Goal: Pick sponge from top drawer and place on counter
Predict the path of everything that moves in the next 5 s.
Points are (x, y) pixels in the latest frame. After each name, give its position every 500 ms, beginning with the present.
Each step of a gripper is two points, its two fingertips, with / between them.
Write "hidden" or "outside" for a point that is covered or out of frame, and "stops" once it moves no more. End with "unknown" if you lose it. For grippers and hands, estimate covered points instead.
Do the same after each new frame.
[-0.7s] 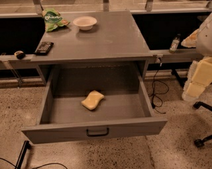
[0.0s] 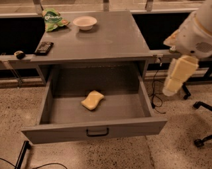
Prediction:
yellow sponge: (93, 100) (93, 100) (93, 100) (93, 100) (93, 100) (93, 100) (93, 100) (93, 100) (94, 95) (99, 85) (110, 67)
robot gripper with yellow fingers: (167, 94)/(164, 43) (147, 94)/(148, 49) (128, 93)/(132, 54) (112, 94)/(118, 59) (98, 99)/(105, 67) (88, 104)/(96, 76) (88, 106)/(95, 82) (87, 108)/(95, 88) (89, 101)/(95, 86) (96, 89)/(98, 76) (107, 69)/(108, 57)

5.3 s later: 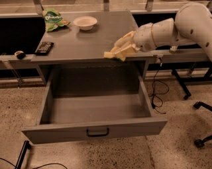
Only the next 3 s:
yellow sponge: (117, 54) (116, 39) (114, 35) (112, 36) (110, 37) (110, 38) (109, 39)
robot gripper with yellow fingers: (114, 54)/(115, 45) (112, 37)/(114, 31) (110, 33)/(113, 27) (108, 34)/(112, 28) (105, 36)/(110, 30) (107, 40)/(115, 27) (109, 45)/(121, 25)

